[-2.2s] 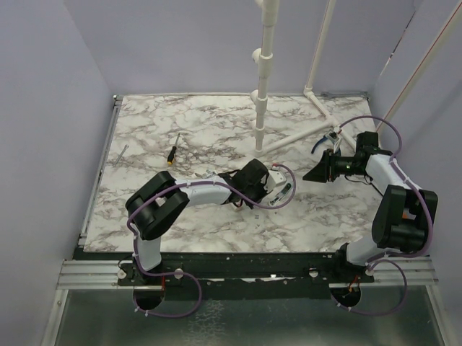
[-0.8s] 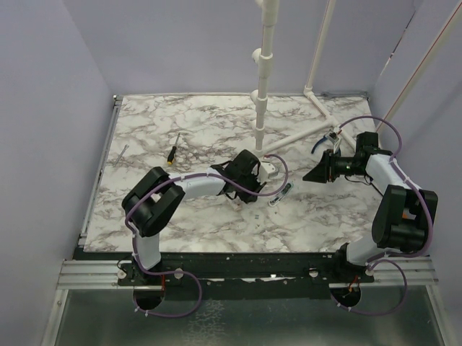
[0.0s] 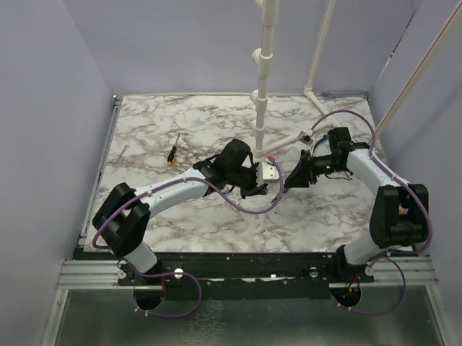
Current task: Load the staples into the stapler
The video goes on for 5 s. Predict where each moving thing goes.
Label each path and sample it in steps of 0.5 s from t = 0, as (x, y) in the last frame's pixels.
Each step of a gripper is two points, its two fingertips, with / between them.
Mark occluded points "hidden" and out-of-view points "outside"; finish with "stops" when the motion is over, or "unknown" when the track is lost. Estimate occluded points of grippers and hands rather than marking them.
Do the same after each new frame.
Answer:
robot's left gripper: (267, 191)/(267, 193) (268, 190)/(268, 191) (268, 189)/(269, 191) (269, 189)/(269, 191) (267, 190)/(268, 192) (267, 192)/(267, 194) (273, 202)/(274, 204) (276, 200)/(277, 201) stops
robot's right gripper: (285, 185)/(285, 182) (274, 188)/(273, 186) (271, 191)/(270, 190) (270, 190)/(270, 190) (271, 191)/(271, 191) (283, 176)/(283, 176) (301, 169)/(305, 168) (304, 175)/(312, 173) stops

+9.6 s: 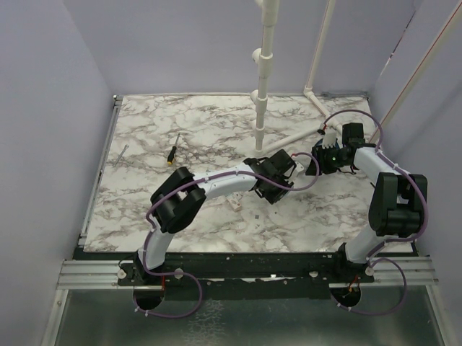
robot's left gripper: (272, 197)/(276, 201) (272, 200)/(274, 202) (270, 198)/(274, 204) (265, 196)/(269, 202) (253, 186)/(257, 192) (250, 180)/(254, 186) (225, 145)/(231, 151) (184, 130)/(206, 141) (184, 125)/(205, 134) (197, 135)/(215, 145) (203, 138)/(221, 148)
robot's right gripper: (307, 173)/(314, 172) (306, 173)/(314, 172) (306, 174)/(313, 172) (302, 175)/(308, 172) (302, 175)/(307, 173) (302, 175)/(308, 172) (289, 182)/(294, 175) (294, 174)/(310, 155) (295, 165)/(314, 149) (281, 189)/(291, 174) (277, 192)/(282, 185)

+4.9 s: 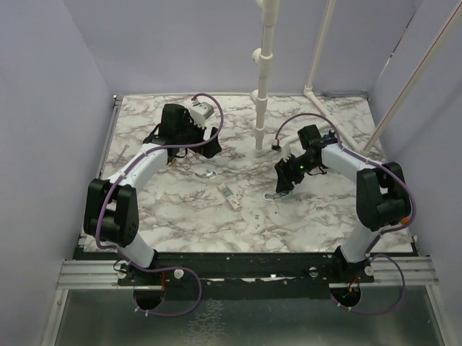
small light blue stapler: (277, 195) (276, 197) (273, 196) (269, 192) (267, 187) (265, 185) (265, 185) (266, 185) hidden hidden (272, 184)
robot's left gripper: (203, 138)/(221, 148) (203, 139)/(221, 149) (203, 139)/(221, 150) (205, 136)/(223, 147) (209, 129)/(226, 139) (224, 129)/(240, 141) (226, 145)/(238, 162) (257, 164)/(254, 189) (268, 173)/(263, 194) (259, 185)/(258, 189) (261, 190)/(261, 194)
robot's right gripper: (277, 191)/(282, 184) (279, 202)/(282, 199) (281, 195)/(283, 192) (271, 199)/(271, 197) (271, 190)/(270, 191) (268, 191)/(268, 194) (269, 186)/(269, 190) (268, 186)/(268, 189) (269, 186)/(269, 189) (271, 174)/(270, 179) (276, 185)/(275, 185)

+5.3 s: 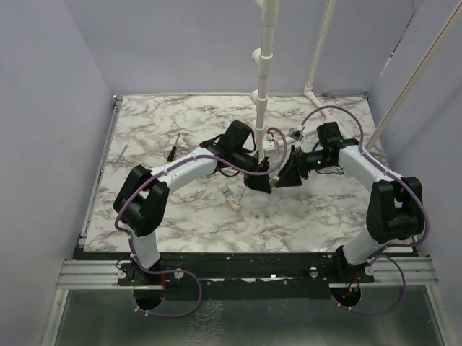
small light blue stapler: (274, 182) (281, 177) (286, 173) (282, 173) (279, 174) (278, 176) (276, 179) (271, 175) (269, 175) (269, 179) (269, 182)
robot's left gripper: (272, 187)/(272, 191) (280, 182)/(281, 184) (281, 179)/(283, 180) (280, 181)/(282, 181) (280, 179)/(282, 179) (270, 170)/(273, 175) (260, 167)/(262, 177) (263, 166)/(263, 183) (269, 175)/(269, 178) (273, 176)/(274, 179) (267, 187)/(268, 190)
robot's right gripper: (276, 184)/(276, 177) (279, 186)/(278, 170) (282, 184)/(284, 167) (279, 186)/(280, 174) (280, 184)/(281, 176) (274, 189)/(276, 182) (276, 185)/(278, 180) (271, 178)/(272, 173) (270, 176)/(271, 171) (271, 175)/(273, 165) (270, 180)/(271, 171)

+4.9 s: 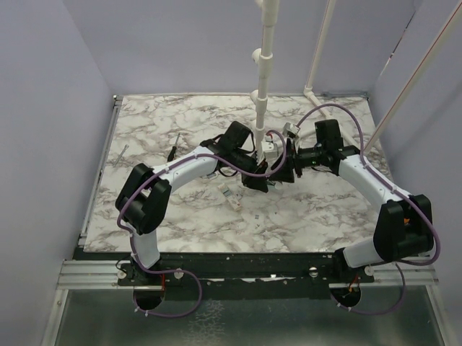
small light blue stapler: (269, 182) (269, 182) (270, 180) (278, 173) (282, 168) (279, 165) (266, 170) (253, 168) (247, 172) (246, 174) (246, 177)
robot's left gripper: (268, 187)/(268, 190) (267, 187)/(267, 190) (266, 186)/(267, 189) (271, 177)/(271, 180) (279, 175)/(280, 177) (276, 175)/(277, 177) (255, 178)/(257, 181) (242, 167)/(243, 170) (232, 171)/(232, 175) (231, 176)/(230, 180) (232, 174)/(231, 181)
robot's right gripper: (270, 178)/(271, 168) (269, 182)/(269, 174) (270, 177)/(270, 175) (279, 163)/(280, 161) (283, 153)/(285, 151) (287, 154)/(289, 151) (292, 150)/(292, 150) (292, 158)/(293, 157) (294, 164)/(296, 161) (295, 167)/(297, 164) (295, 168)/(297, 165)

